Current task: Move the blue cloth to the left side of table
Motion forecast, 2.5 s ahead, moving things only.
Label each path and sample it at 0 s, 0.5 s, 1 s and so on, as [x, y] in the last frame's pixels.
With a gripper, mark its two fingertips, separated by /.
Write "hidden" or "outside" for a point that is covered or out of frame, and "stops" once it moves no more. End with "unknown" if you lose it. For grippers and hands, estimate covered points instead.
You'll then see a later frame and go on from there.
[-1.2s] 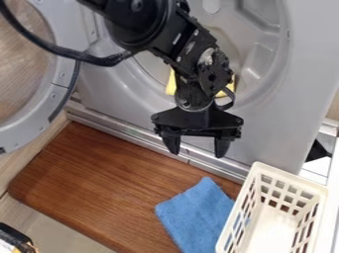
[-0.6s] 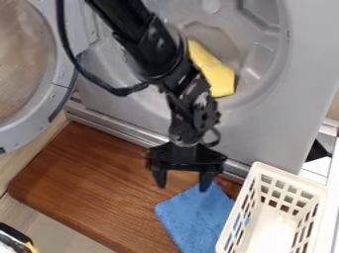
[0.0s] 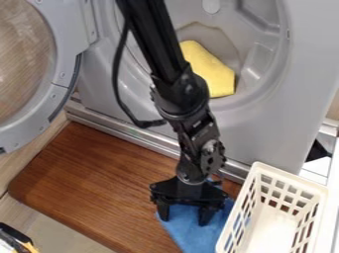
blue cloth: [203, 220] [203, 218] [194, 204] [179, 190] [147, 176] [129, 170]
black robot gripper: [164, 220]/[203, 225] [166, 218]/[202, 222] [158, 207]/[193, 207] [144, 195]/[177, 191] [113, 187]/[146, 178] [95, 184]/[127, 172]

